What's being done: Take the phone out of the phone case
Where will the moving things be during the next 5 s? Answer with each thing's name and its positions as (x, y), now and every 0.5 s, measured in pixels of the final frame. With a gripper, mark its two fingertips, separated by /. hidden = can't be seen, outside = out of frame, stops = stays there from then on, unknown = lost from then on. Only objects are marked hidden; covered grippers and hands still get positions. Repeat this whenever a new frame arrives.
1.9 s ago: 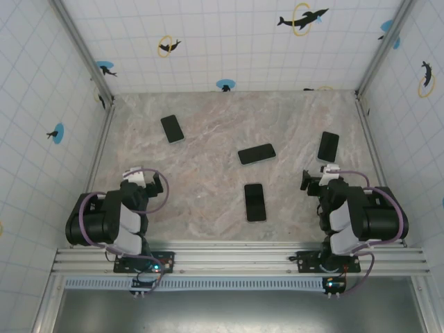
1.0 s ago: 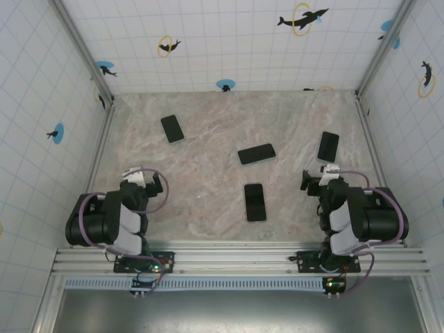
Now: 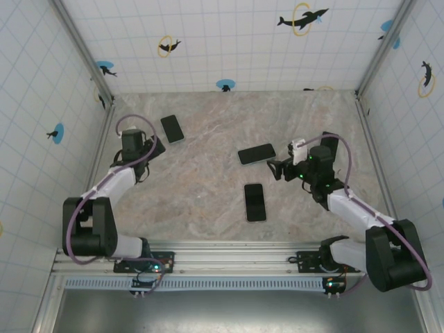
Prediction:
black phone: (172, 129) (172, 129) (172, 129) (172, 129) (174, 128) (177, 126) (184, 126) (203, 133) (214, 135) (220, 132) (228, 125)
light blue phone case: (173, 130) (173, 130) (173, 130) (173, 130) (175, 128) (178, 127) (184, 127) (203, 133) (214, 136) (220, 132) (228, 126)
robot's left gripper: (139, 152)/(159, 141) (152, 133)/(172, 123) (158, 128)/(178, 121) (162, 129)/(181, 124) (165, 129)/(180, 125) (166, 131)/(181, 126) (174, 122)/(191, 116) (199, 129)/(217, 125) (205, 129)/(223, 125) (203, 127)/(225, 122) (202, 114)/(216, 106)
robot's right gripper: (268, 161)/(287, 153) (243, 171)/(260, 157) (228, 168)/(243, 153) (226, 168)/(242, 152) (229, 164)/(245, 151) (231, 155)/(247, 148) (226, 148)/(240, 147) (216, 142)/(226, 143) (217, 141)/(219, 142) (218, 139)/(219, 139) (234, 135)/(234, 136)

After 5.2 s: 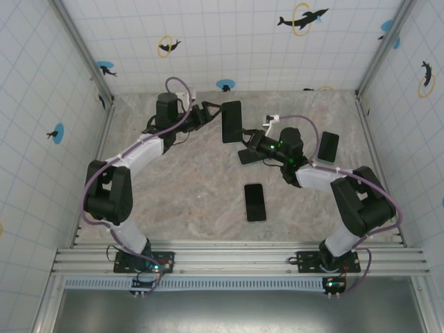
black phone: (232, 122) (228, 123) (229, 122) (230, 121) (232, 116) (234, 115) (232, 114) (231, 112) (232, 112) (233, 114) (234, 119)
light blue phone case: (232, 122) (228, 124) (229, 123) (230, 122) (232, 116) (234, 115) (232, 114) (231, 112) (232, 112) (233, 114) (234, 119)
robot's left gripper: (212, 116)/(222, 108) (222, 109)/(226, 103) (227, 109)/(228, 107) (228, 109)/(228, 108) (229, 103)/(230, 102) (226, 104)/(226, 103) (225, 103)/(225, 102) (224, 102)/(224, 101) (225, 101)/(225, 100) (226, 104)/(226, 102) (230, 105)/(231, 103)
robot's right gripper: (235, 132)/(235, 133) (232, 133)/(232, 133) (232, 130)/(232, 130) (234, 127)/(234, 133) (234, 141)/(236, 143) (236, 138)/(237, 139) (235, 137)/(236, 137) (234, 136)/(234, 136) (235, 134)/(235, 135) (235, 138)/(235, 138) (241, 139)/(243, 139)

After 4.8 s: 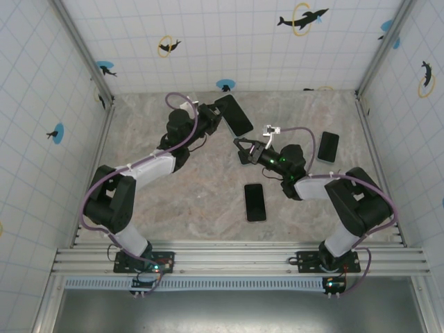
black phone: (234, 116) (235, 123) (237, 130) (236, 133) (235, 134) (232, 135) (234, 133) (233, 128) (231, 124) stops
light blue phone case: (234, 117) (235, 123) (237, 130) (236, 133) (235, 134) (232, 135) (234, 133) (233, 128) (231, 124) stops
robot's left gripper: (227, 105)/(227, 104) (232, 102)/(233, 102) (238, 116)/(238, 117) (238, 119)/(238, 120) (238, 120)/(238, 121) (236, 121)/(236, 122) (237, 119)/(237, 120) (234, 112)/(234, 112) (227, 110)/(227, 109) (224, 112)/(224, 111) (224, 115)/(224, 113)
robot's right gripper: (236, 139)/(236, 139) (248, 143)/(252, 141) (244, 160)/(246, 152) (239, 161)/(240, 154) (237, 159)/(237, 157) (234, 160)/(234, 158) (235, 157)/(236, 153) (236, 150)/(237, 144) (238, 138)/(239, 139) stops

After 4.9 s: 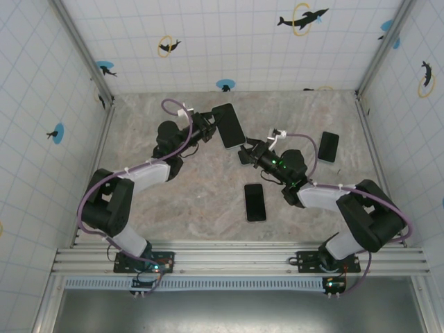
light blue phone case: (229, 126) (231, 128) (234, 128) (234, 127) (234, 126) (234, 125) (233, 125) (234, 126) (234, 128) (235, 131) (235, 133)
robot's left gripper: (224, 113)/(224, 112) (225, 120)/(225, 112) (223, 139)/(224, 130) (232, 152)/(232, 142) (235, 148)/(235, 138) (238, 145)/(238, 137) (239, 146)/(238, 138) (238, 145)/(237, 138) (238, 145)/(237, 138) (239, 147)/(239, 140) (236, 148)/(234, 140)

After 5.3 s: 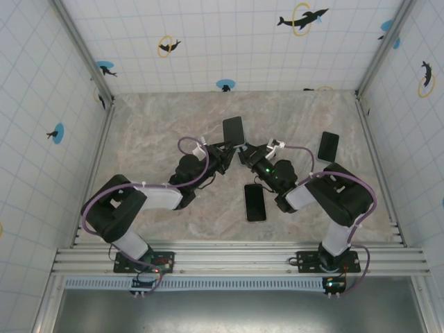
black phone: (234, 133) (232, 132) (228, 128) (203, 132) (179, 136) (159, 139) (159, 141) stops
light blue phone case: (234, 134) (234, 135) (242, 133) (228, 134) (214, 134) (202, 135) (198, 138) (194, 140) (187, 141) (182, 141) (177, 141)
robot's left gripper: (236, 144)/(235, 141) (236, 143)/(236, 142) (230, 141)/(230, 140) (195, 141)/(195, 140) (172, 148)/(172, 147) (160, 149)/(160, 149) (158, 152)/(159, 151) (156, 157)/(158, 151) (149, 155)/(153, 147) (145, 156)/(152, 148) (143, 165)/(151, 155)
robot's right gripper: (239, 142)/(240, 143) (239, 143)/(239, 144) (246, 143)/(246, 144) (238, 137)/(239, 138) (219, 140)/(220, 141) (206, 143)/(207, 144) (199, 146)/(200, 147) (197, 147)/(198, 148) (191, 147)/(192, 148) (186, 149)/(187, 150) (178, 146)/(180, 147)

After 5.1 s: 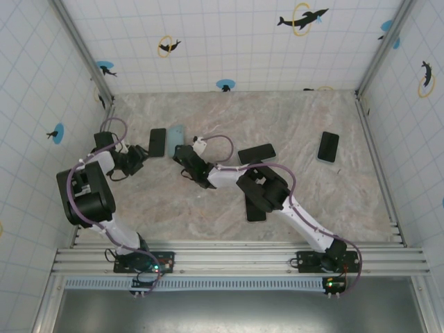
black phone in pale case: (257, 154) (257, 154) (257, 154) (257, 154) (257, 154) (257, 154) (256, 153) (255, 149) stops
robot's left gripper: (143, 164)/(151, 155) (146, 159)/(156, 149) (153, 157)/(165, 147) (173, 157)/(188, 148) (186, 152)/(202, 146) (187, 148)/(203, 143) (186, 151)/(203, 147) (185, 153)/(202, 150) (185, 155)/(202, 152) stops
robot's right gripper: (177, 146)/(181, 149) (174, 142)/(188, 147) (193, 133)/(214, 130) (246, 143)/(267, 132) (262, 152)/(283, 147) (254, 159)/(275, 166) (248, 154)/(268, 163) (245, 144)/(264, 153) (246, 138)/(265, 148) (248, 140)/(267, 149) (247, 145)/(266, 153)

